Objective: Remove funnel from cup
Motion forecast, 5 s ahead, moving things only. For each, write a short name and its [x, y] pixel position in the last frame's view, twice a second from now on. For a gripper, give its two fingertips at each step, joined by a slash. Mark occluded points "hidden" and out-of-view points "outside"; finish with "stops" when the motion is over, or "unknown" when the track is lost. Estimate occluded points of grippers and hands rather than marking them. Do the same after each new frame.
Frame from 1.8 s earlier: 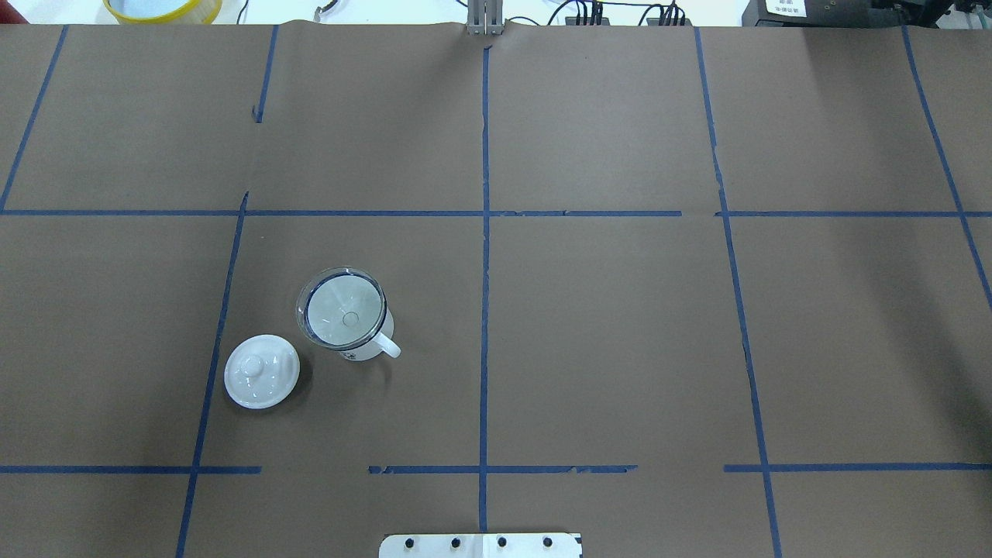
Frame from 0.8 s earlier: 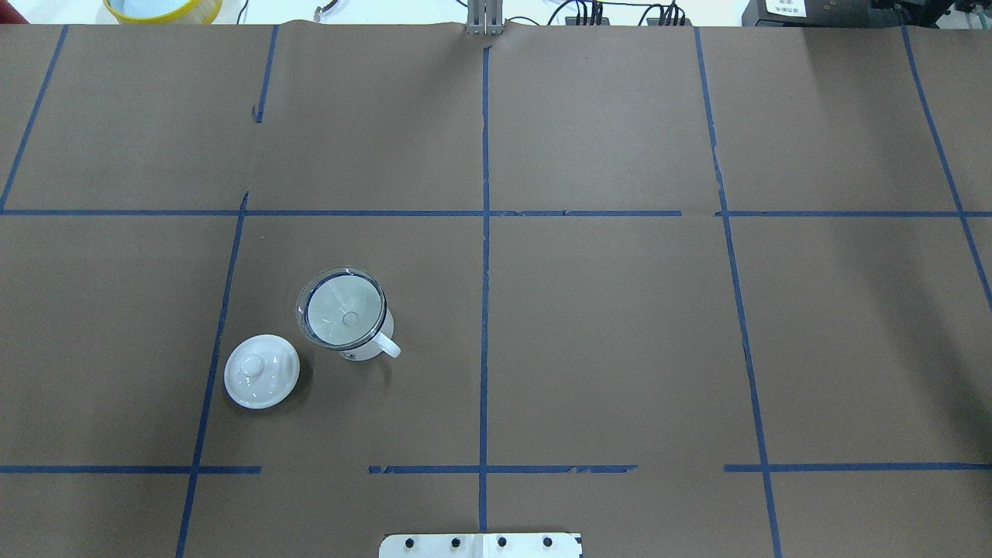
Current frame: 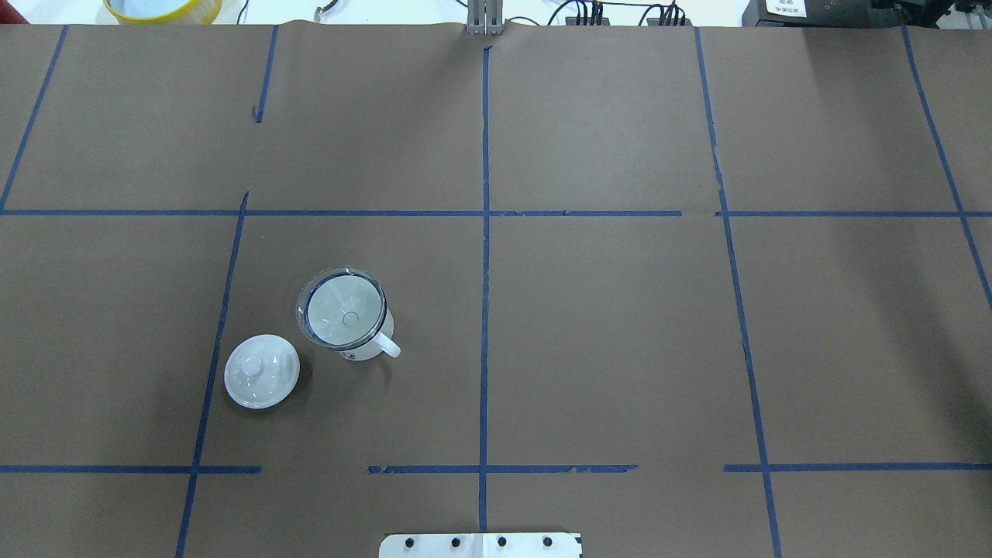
clear funnel: [343, 310] [343, 310] [343, 310] [343, 310] [343, 310] [343, 310] [343, 310] [342, 308] [336, 289] [330, 270] [320, 221]
robot's left gripper: outside [145, 226]/[208, 198] [257, 231]/[324, 203] [303, 255]/[367, 228] [329, 272]/[389, 246] [344, 288]/[394, 267] [359, 302]/[391, 289] [367, 302]/[387, 294] [376, 299]/[382, 297] [374, 281]/[376, 280] [363, 198]/[365, 196]

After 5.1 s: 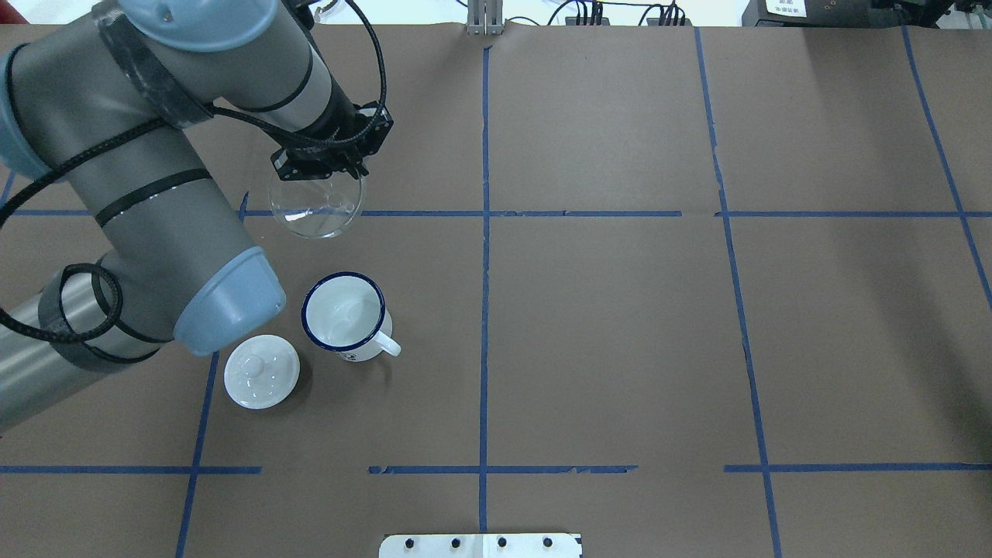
clear funnel: [316, 197] [315, 138] [310, 109] [323, 133] [326, 152] stops
robot's left gripper: [359, 174]/[362, 173] [346, 101]/[348, 99] [329, 74]/[330, 72] [339, 100]/[340, 98] [338, 125]/[339, 123] [337, 128]/[338, 127] [325, 144]/[334, 127] [285, 201]/[317, 158] [221, 249]/[269, 210] [214, 324]/[267, 285] [219, 361]/[271, 322]

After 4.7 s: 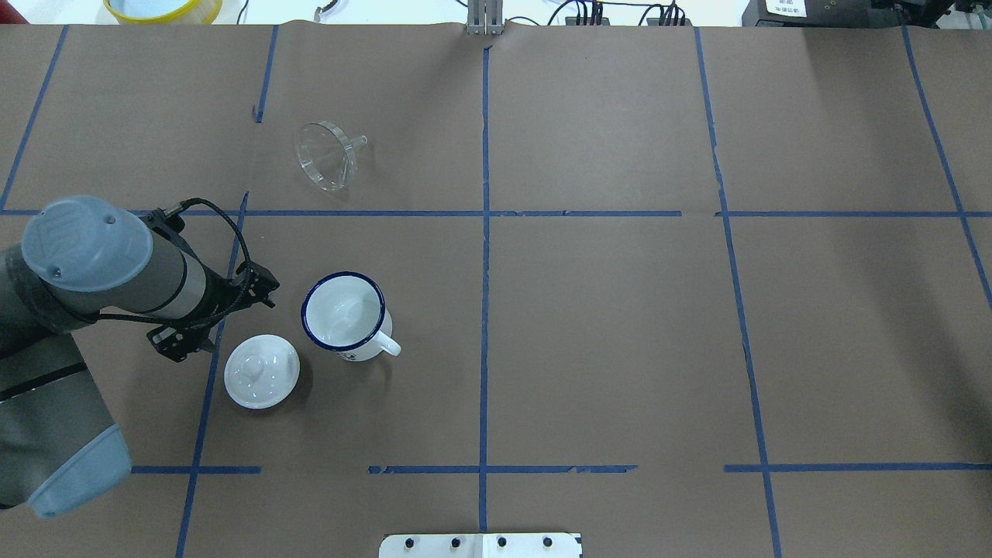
white lid with knob: [262, 372] [262, 372] [262, 372] [262, 372] [259, 367] [243, 333] [250, 300] [292, 281] [323, 274] [331, 282] [331, 295]
robot's left gripper: [215, 345]/[268, 305] [222, 368]/[273, 329] [228, 384]/[277, 348] [234, 383]/[271, 355] [245, 374]/[265, 359] [219, 334]/[239, 317] [222, 297]/[245, 280] [271, 283]/[293, 266] [309, 272]/[330, 256] [327, 289]/[348, 275] [322, 298]/[344, 282]

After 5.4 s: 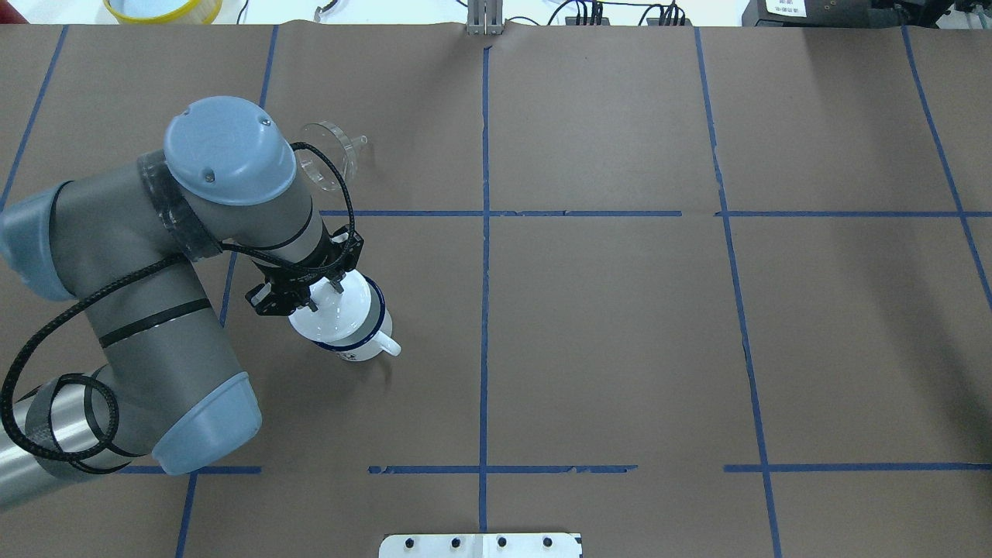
robot's left gripper: [314, 304]/[336, 289] [324, 313]/[345, 298] [324, 315]/[346, 301] [324, 315]/[346, 301] [327, 313]/[348, 299] [323, 314]/[355, 294] [299, 307]/[360, 273] [189, 257]/[262, 231] outside/[38, 168] outside outside

